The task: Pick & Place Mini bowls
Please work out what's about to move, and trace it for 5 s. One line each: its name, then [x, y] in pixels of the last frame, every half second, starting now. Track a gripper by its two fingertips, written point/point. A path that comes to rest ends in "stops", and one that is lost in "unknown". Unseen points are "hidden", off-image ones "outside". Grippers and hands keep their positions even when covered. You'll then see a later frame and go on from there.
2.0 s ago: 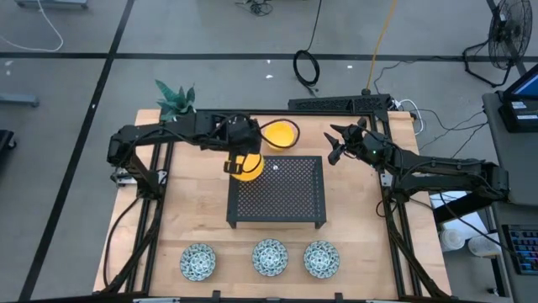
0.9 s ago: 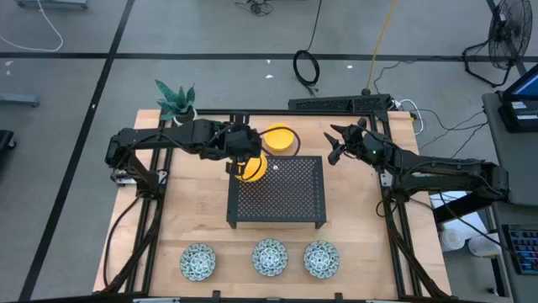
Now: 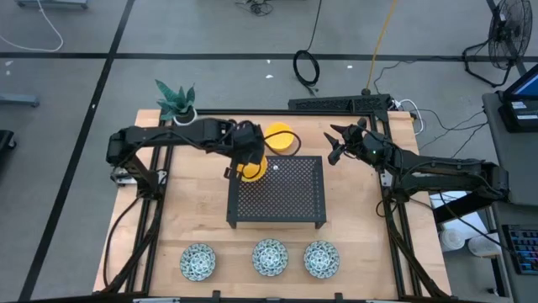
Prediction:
robot's left gripper: [252, 156]/[252, 156] [251, 159]/[251, 159] [258, 149]/[258, 149] [254, 155]/[254, 155] [250, 141]/[250, 141] [233, 124]/[234, 126] [223, 117]/[224, 119] [228, 119]/[231, 126] stops
robot's right gripper: [325, 131]/[331, 125] [325, 131]/[331, 125] [325, 131]/[331, 125] [325, 131]/[331, 125] [325, 131]/[331, 125] [325, 131]/[331, 125] [297, 118]/[302, 112] [288, 131]/[293, 126] [289, 137]/[293, 133] [291, 135]/[291, 135] [288, 127]/[288, 127]

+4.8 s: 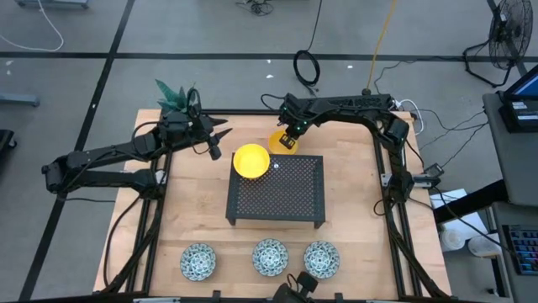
yellow mini bowl: [283, 143] [273, 124] [262, 105] [258, 104] [249, 117] [243, 112] [242, 121] [247, 147] [250, 158] stops
robot's left gripper: [229, 120]/[232, 128] [229, 120]/[232, 128] [239, 116]/[245, 126] [239, 106]/[250, 122] [240, 107]/[249, 118] [232, 102]/[232, 103] [232, 99]/[232, 99] [250, 140]/[250, 140] [253, 150]/[253, 150] [249, 150]/[249, 151] [242, 139]/[246, 150]
robot's right gripper: [289, 133]/[289, 133] [288, 108]/[288, 108] [272, 91]/[272, 91] [267, 92]/[267, 92] [258, 105]/[258, 105] [264, 106]/[266, 102] [269, 113]/[273, 105] [295, 122]/[298, 114] [301, 125]/[304, 117] stops

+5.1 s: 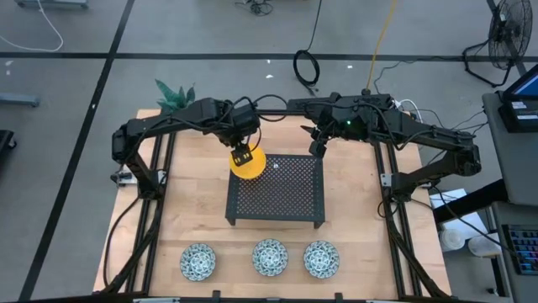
robot's left gripper: [239, 138]/[244, 150] [220, 122]/[227, 141] [207, 140]/[207, 164] [201, 154]/[200, 176] [197, 158]/[197, 177] [205, 162]/[204, 181] [210, 164]/[210, 181] stops
robot's right gripper: [302, 126]/[305, 118] [301, 137]/[303, 128] [330, 229]/[323, 221] [342, 238]/[338, 230] [359, 232]/[354, 224] [359, 232]/[354, 224] [357, 235]/[351, 227] [330, 261]/[324, 246] [333, 262]/[332, 247] [334, 247]/[337, 235] [333, 255]/[336, 244]

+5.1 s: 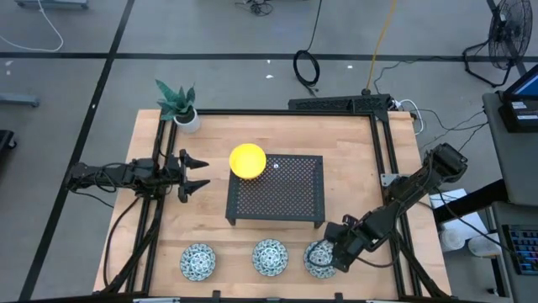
teal patterned mini bowl: [321, 259] [336, 252] [335, 253] [335, 253] [335, 251] [330, 243] [326, 236] [319, 221] [308, 195] stops
robot's right gripper: [333, 255]/[336, 244] [343, 243]/[348, 233] [343, 245]/[347, 235] [344, 243]/[346, 237] [343, 240]/[344, 238] [346, 241]/[346, 241] [338, 236]/[338, 236] [323, 199]/[323, 199] [316, 180]/[316, 180] stops

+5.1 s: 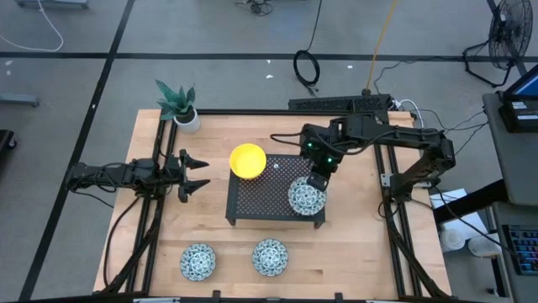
robot's left gripper: [210, 165]/[210, 181] [210, 165]/[210, 181] [210, 165]/[210, 181] [210, 165]/[210, 181] [210, 165]/[210, 181] [209, 166]/[207, 180] [210, 170]/[208, 181] [215, 195]/[212, 201] [206, 250]/[213, 254] [183, 266]/[192, 269] [181, 259]/[189, 261]
robot's right gripper: [314, 182]/[314, 181] [312, 182]/[313, 180] [314, 182]/[317, 175] [332, 169]/[334, 161] [339, 193]/[334, 183] [339, 220]/[332, 209] [344, 217]/[338, 206] [350, 213]/[344, 201] stops

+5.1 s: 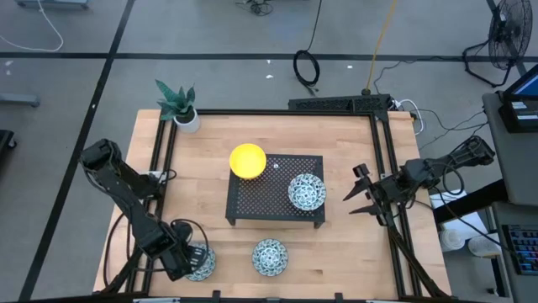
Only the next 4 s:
teal patterned mini bowl: [198, 262] [198, 262] [198, 262] [198, 262] [199, 262] [205, 262] [218, 262] [240, 216] [264, 158]
robot's left gripper: [180, 256]/[188, 259] [176, 257]/[184, 259] [179, 257]/[188, 259] [183, 254]/[189, 255] [187, 255]/[192, 257] [189, 257]/[190, 257] [206, 251]/[206, 251] [233, 200]/[233, 200] [254, 134]/[254, 135]
robot's right gripper: [351, 213]/[345, 201] [349, 214]/[343, 203] [349, 214]/[343, 203] [349, 214]/[343, 203] [347, 215]/[341, 204] [347, 215]/[341, 204] [347, 215]/[341, 204] [344, 215]/[338, 204] [315, 171]/[319, 160]

